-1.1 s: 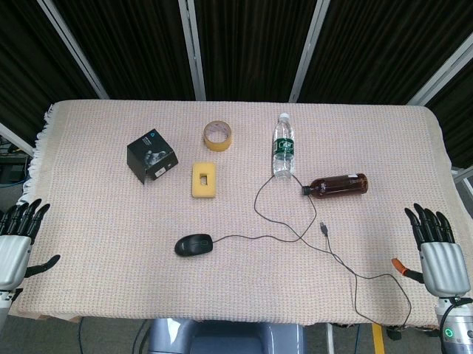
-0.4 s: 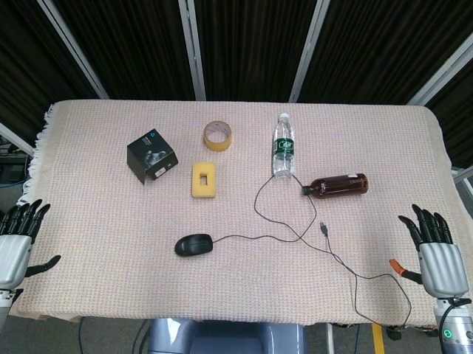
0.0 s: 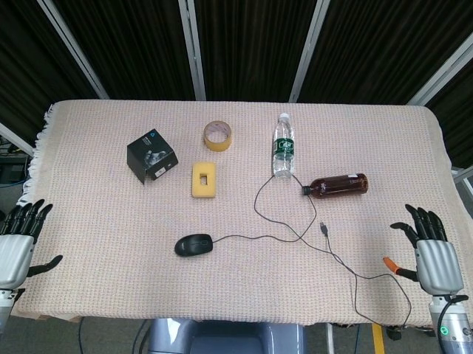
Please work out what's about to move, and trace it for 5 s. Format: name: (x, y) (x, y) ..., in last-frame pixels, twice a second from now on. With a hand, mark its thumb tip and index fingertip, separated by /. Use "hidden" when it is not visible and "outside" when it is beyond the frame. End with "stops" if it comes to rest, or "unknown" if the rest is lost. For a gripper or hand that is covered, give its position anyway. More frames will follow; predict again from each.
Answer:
USB plug of black mouse cable: (324, 229) (324, 229) (324, 229) (324, 229) (324, 229) (324, 229) (326, 228) (333, 229) (334, 229) (330, 214) (330, 198)
left robot hand: (62, 256)/(52, 204) (67, 255)/(58, 204) (69, 257)/(61, 205) (69, 258)/(61, 206) stops
right robot hand: (384, 258)/(391, 226) (351, 228)/(359, 207) (323, 219)/(331, 202) (316, 226)/(322, 213) (318, 229)/(324, 216) (321, 236)/(327, 220) (322, 234)/(329, 220) (328, 234)/(336, 222) (329, 232)/(336, 224) (326, 217)/(332, 209) (325, 202)/(333, 193)

